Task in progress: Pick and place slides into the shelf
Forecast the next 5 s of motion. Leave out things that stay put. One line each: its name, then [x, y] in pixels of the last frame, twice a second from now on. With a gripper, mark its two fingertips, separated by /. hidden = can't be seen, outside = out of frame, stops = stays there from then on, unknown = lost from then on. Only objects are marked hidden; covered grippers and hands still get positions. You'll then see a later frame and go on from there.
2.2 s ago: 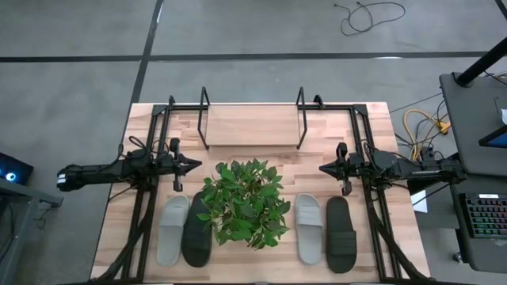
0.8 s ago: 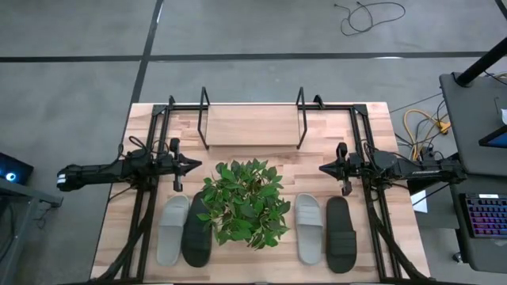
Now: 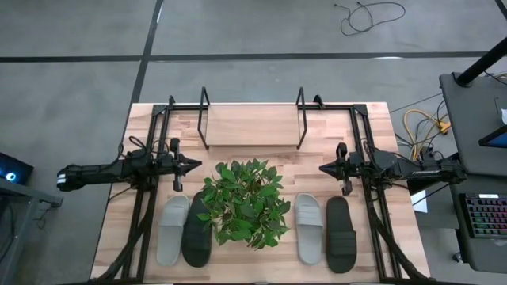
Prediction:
robot's left gripper: [202, 165]/[202, 165] [183, 149]/[183, 149] [197, 155]/[197, 162] [189, 152]/[189, 161] stops
robot's right gripper: [319, 168]/[319, 168] [343, 155]/[343, 155] [343, 166]/[342, 162] [330, 186]/[326, 179] [322, 224]/[319, 217] [318, 235]/[319, 229] [321, 234]/[322, 231] [322, 226]/[323, 224] [314, 231]/[315, 221] [313, 229]/[313, 220] [309, 220]/[310, 212]

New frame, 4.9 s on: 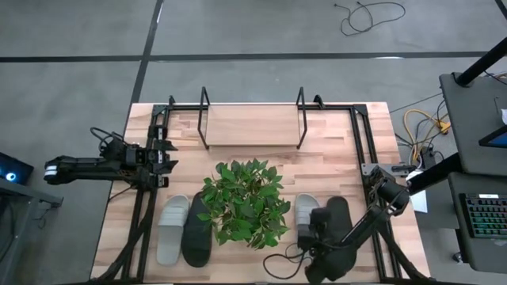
light gray slide sandal: [309, 228] [309, 227] [309, 226] [307, 221] [308, 211] [314, 179] [320, 148] [318, 130] [315, 116] [297, 106] [284, 101]
robot's right gripper: [309, 222]/[310, 214] [312, 215]/[313, 210] [312, 212]/[312, 212] [307, 206]/[307, 206] [313, 193]/[313, 193] [328, 167]/[328, 167] [329, 133]/[329, 133] [333, 115]/[334, 114] [323, 100]/[323, 100] [301, 86]/[301, 86] [288, 86]/[288, 86]

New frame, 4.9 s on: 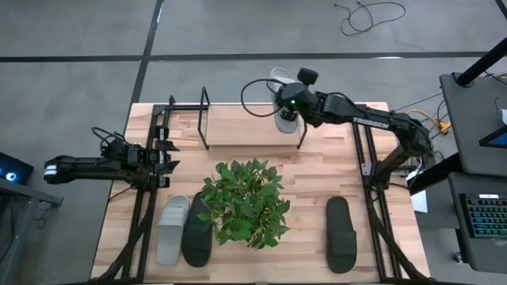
light gray slide sandal: [284, 101] [283, 104] [283, 109] [285, 113] [285, 117] [284, 122] [288, 123] stops
robot's right gripper: [289, 86]/[289, 86] [288, 89]/[288, 89] [286, 96]/[286, 95] [288, 99]/[288, 99] [290, 105]/[290, 105] [288, 108]/[288, 108] [292, 112]/[292, 111] [292, 112]/[292, 112] [293, 113]/[293, 112] [292, 114]/[293, 113] [293, 117]/[294, 112]

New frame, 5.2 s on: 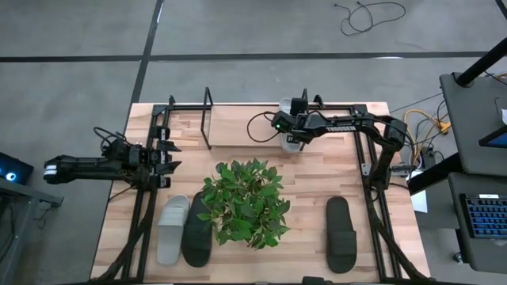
robot's right gripper: [293, 118]/[294, 111] [290, 120]/[292, 112] [285, 123]/[286, 116] [276, 119]/[277, 112] [281, 98]/[282, 92] [314, 75]/[319, 69] [307, 139]/[306, 134] [302, 174]/[301, 171] [297, 159]/[297, 156] [307, 155]/[307, 152] [329, 152]/[329, 149]

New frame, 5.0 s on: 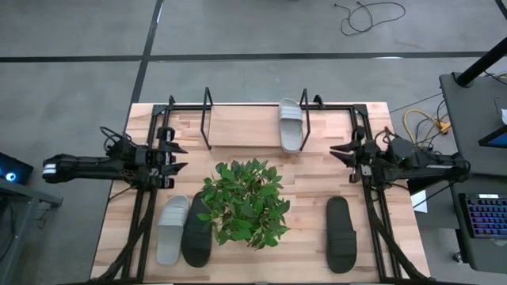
robot's left gripper: [195, 155]/[194, 164] [199, 155]/[199, 164] [195, 154]/[195, 163] [201, 141]/[201, 150] [194, 157]/[194, 164] [184, 185]/[185, 191] [177, 197]/[178, 202] [175, 208]/[176, 213] [175, 207]/[177, 215] [175, 211]/[176, 219] [172, 215]/[173, 222]

